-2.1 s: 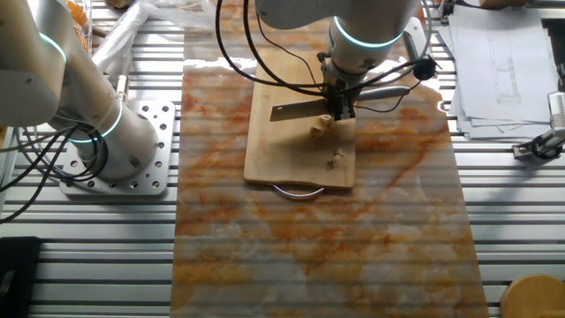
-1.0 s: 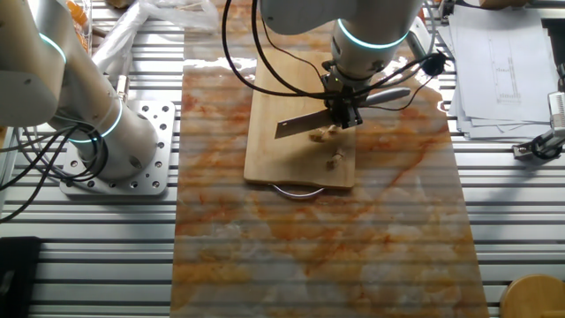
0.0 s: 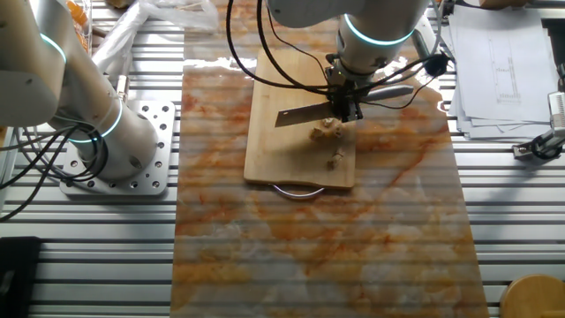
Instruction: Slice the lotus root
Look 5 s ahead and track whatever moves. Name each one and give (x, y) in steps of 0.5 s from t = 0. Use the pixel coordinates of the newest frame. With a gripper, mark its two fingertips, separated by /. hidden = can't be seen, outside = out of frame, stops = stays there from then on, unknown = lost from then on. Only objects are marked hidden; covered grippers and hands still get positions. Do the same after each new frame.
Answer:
steel kitchen knife: (339, 106) (338, 104) (337, 104) (336, 104) (335, 100) (331, 90) (328, 81) (329, 88) (323, 96) (316, 106) (309, 111)
gripper: (333, 115)/(333, 115) (332, 113)/(332, 113) (332, 112)/(333, 113) (331, 112)/(332, 112) (331, 113)/(332, 114) (329, 110)/(329, 111) (323, 93)/(323, 94) (325, 99)/(325, 99) (322, 105)/(322, 105) (309, 116)/(310, 116) (303, 120)/(303, 120)

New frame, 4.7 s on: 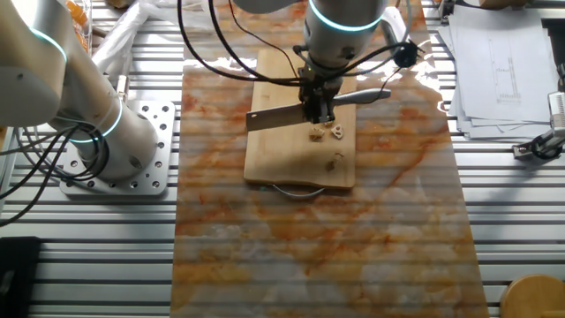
steel kitchen knife: (313, 110) (307, 111) (306, 111) (307, 110) (308, 107) (311, 90) (310, 80) (308, 74) (309, 72) (307, 71) (307, 61)
gripper: (307, 119)/(307, 119) (303, 120)/(303, 121) (302, 120)/(302, 120) (301, 119)/(302, 120) (302, 116)/(302, 117) (305, 100)/(306, 101) (304, 87)/(304, 88) (303, 82)/(303, 82) stops

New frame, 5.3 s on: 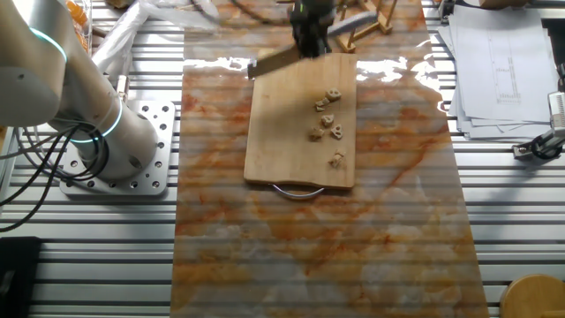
steel kitchen knife: (308, 46) (320, 25) (320, 25) (321, 24) (321, 17) (320, 3) (313, 2) hidden hidden hidden hidden
gripper: (303, 56)/(303, 57) (313, 38)/(313, 38) (312, 39)/(312, 39) (313, 39)/(313, 39) (314, 37)/(314, 37) (326, 2)/(326, 2) outside outside stops

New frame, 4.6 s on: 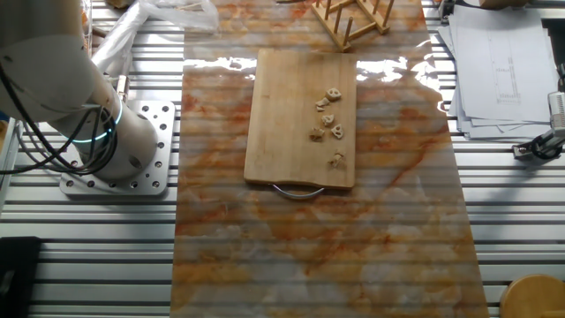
gripper: outside outside outside outside outside outside outside (358, 2)/(359, 2) (358, 4)/(358, 4) (357, 7)/(358, 8) (357, 9)/(357, 10)

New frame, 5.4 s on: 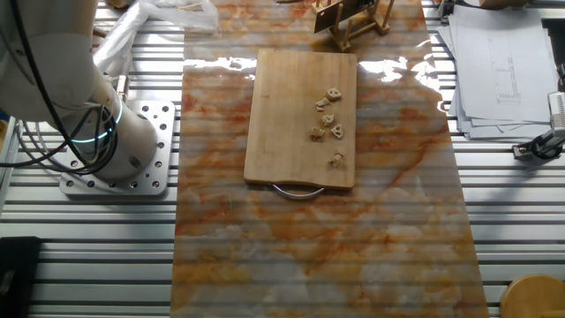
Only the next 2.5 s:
gripper: (355, 9)/(358, 12) (356, 2)/(361, 7) outside outside outside outside

